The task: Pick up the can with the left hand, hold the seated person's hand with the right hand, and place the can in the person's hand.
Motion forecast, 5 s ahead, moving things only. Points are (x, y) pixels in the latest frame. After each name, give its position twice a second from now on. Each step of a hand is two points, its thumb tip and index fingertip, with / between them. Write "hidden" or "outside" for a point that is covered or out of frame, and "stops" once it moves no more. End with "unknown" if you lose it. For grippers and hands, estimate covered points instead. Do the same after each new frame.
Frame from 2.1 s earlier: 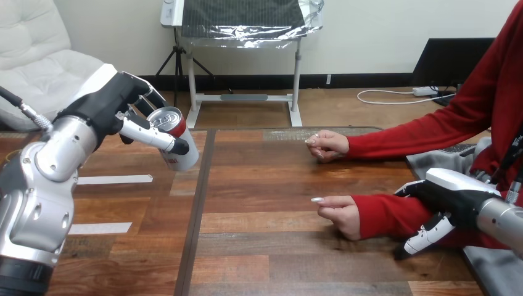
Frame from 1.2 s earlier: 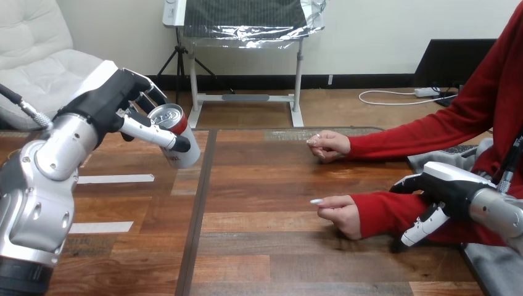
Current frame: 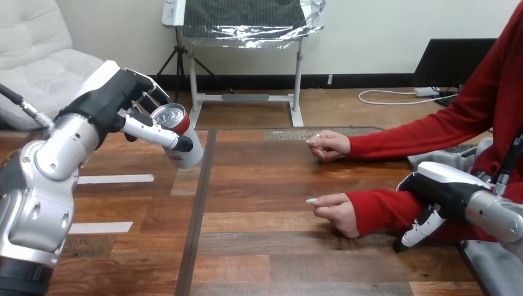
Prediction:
red and white drink can: (177, 136) (177, 136) (178, 136) (178, 136) (178, 136) (179, 137) (180, 137) (190, 140) (211, 146) (233, 150) (250, 147)
left robot hand: (191, 146)/(173, 106) (191, 146)/(173, 106) (192, 146)/(174, 106) (192, 146)/(174, 106) (192, 146)/(175, 107) (193, 146)/(175, 107) (194, 147)/(177, 107) (203, 150)/(187, 110) (222, 155)/(206, 116) (243, 158)/(229, 121) (260, 154)/(246, 117)
right robot hand: (395, 249)/(396, 191) (395, 249)/(397, 191) (392, 241)/(396, 187) (390, 234)/(395, 182) (385, 227)/(392, 177) (380, 221)/(389, 172) (373, 215)/(386, 168) (367, 212)/(382, 164) (356, 209)/(371, 159) (344, 202)/(360, 154) (337, 200)/(353, 151)
human hand (nearer the camera) on the left: (307, 201)/(315, 212) (307, 201)/(315, 212) (307, 190)/(314, 201) (307, 178)/(314, 190) (305, 171)/(311, 184) (302, 164)/(308, 178) (297, 162)/(303, 175) (293, 155)/(298, 170) (284, 148)/(279, 174) (274, 140)/(255, 183) (271, 138)/(246, 186)

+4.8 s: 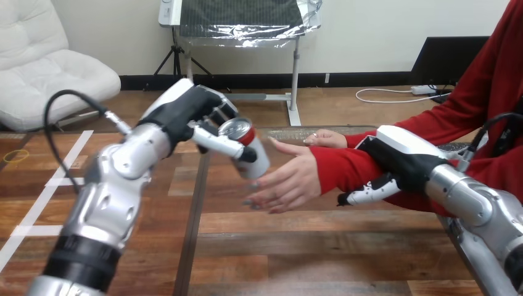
red and white drink can: (244, 149) (259, 143) (272, 140) (279, 140) (284, 142) (288, 143) (289, 144) (284, 140) stops
left robot hand: (255, 156)/(240, 119) (269, 150)/(254, 113) (284, 147)/(267, 110) (291, 147)/(276, 111) (296, 149)/(281, 112) (301, 150)/(285, 113) (302, 151)/(288, 114) (311, 143)/(302, 117) (339, 106)/(315, 70) (314, 52)/(299, 30) (257, 36)/(262, 31)
right robot hand: (338, 200)/(355, 152) (335, 199)/(351, 151) (331, 196)/(346, 148) (329, 195)/(345, 147) (329, 195)/(345, 148) (329, 195)/(346, 148) (329, 196)/(346, 148) (328, 194)/(345, 146) (320, 192)/(342, 145) (318, 186)/(342, 145) (319, 180)/(342, 145)
human hand (nearer the camera) on the left: (269, 138)/(248, 186) (273, 137)/(243, 185) (285, 135)/(246, 173) (291, 138)/(263, 163) (296, 139)/(268, 163) (300, 140)/(272, 164) (302, 141)/(275, 164) (298, 138)/(270, 159) (299, 137)/(267, 155) stops

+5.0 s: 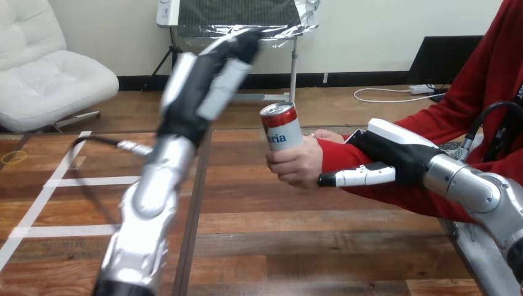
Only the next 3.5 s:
red and white drink can: (284, 136) (283, 139) (283, 147) (282, 155) (285, 163) (291, 172) (302, 186) (309, 195)
left robot hand: (257, 36)/(262, 31) (214, 35)/(228, 34) (184, 40)/(205, 38) (169, 58)/(193, 58) (156, 87)/(182, 86) (147, 107)/(176, 104) (134, 104)/(169, 102) (127, 103)/(165, 101)
right robot hand: (319, 180)/(342, 145) (320, 178)/(341, 147) (323, 179)/(339, 151) (327, 181)/(337, 156) (332, 180)/(335, 160) (334, 177)/(334, 159) (336, 169)/(339, 146) (337, 164)/(342, 138)
human hand (nearer the camera) on the left: (299, 137)/(266, 155) (298, 139)/(266, 159) (298, 142)/(267, 167) (297, 148)/(268, 174) (300, 156)/(272, 182) (306, 165)/(278, 191) (316, 179)/(288, 203) (322, 187)/(294, 210)

